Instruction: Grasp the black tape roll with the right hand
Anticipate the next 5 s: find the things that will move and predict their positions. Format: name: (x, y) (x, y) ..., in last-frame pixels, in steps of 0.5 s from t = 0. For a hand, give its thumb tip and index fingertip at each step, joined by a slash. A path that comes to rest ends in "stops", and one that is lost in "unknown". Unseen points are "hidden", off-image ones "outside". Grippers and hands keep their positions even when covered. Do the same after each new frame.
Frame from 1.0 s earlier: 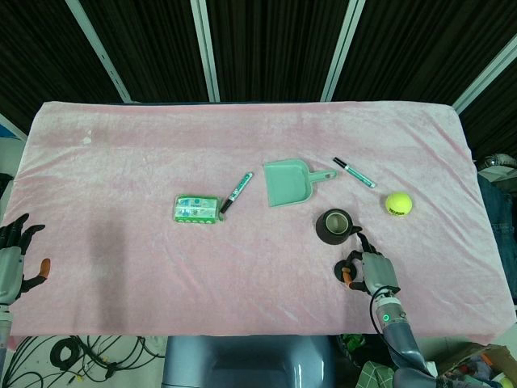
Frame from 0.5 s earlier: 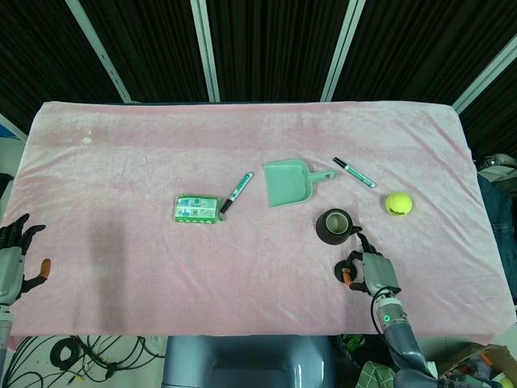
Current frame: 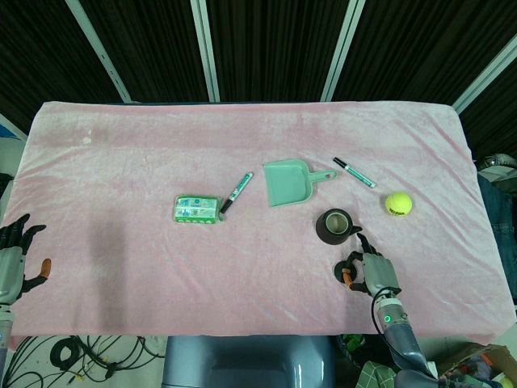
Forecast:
round black lid: (345, 272) (345, 272) (343, 269) (351, 248) (351, 221) (347, 213) (345, 218) (341, 219) (336, 221) stops
right robot hand: (345, 272)/(347, 265) (345, 272)/(347, 265) (343, 268)/(346, 263) (352, 247)/(355, 242) (352, 220)/(354, 214) (347, 211)/(349, 206) (345, 217)/(347, 212) (342, 218)/(343, 213) (336, 220)/(338, 213) stops

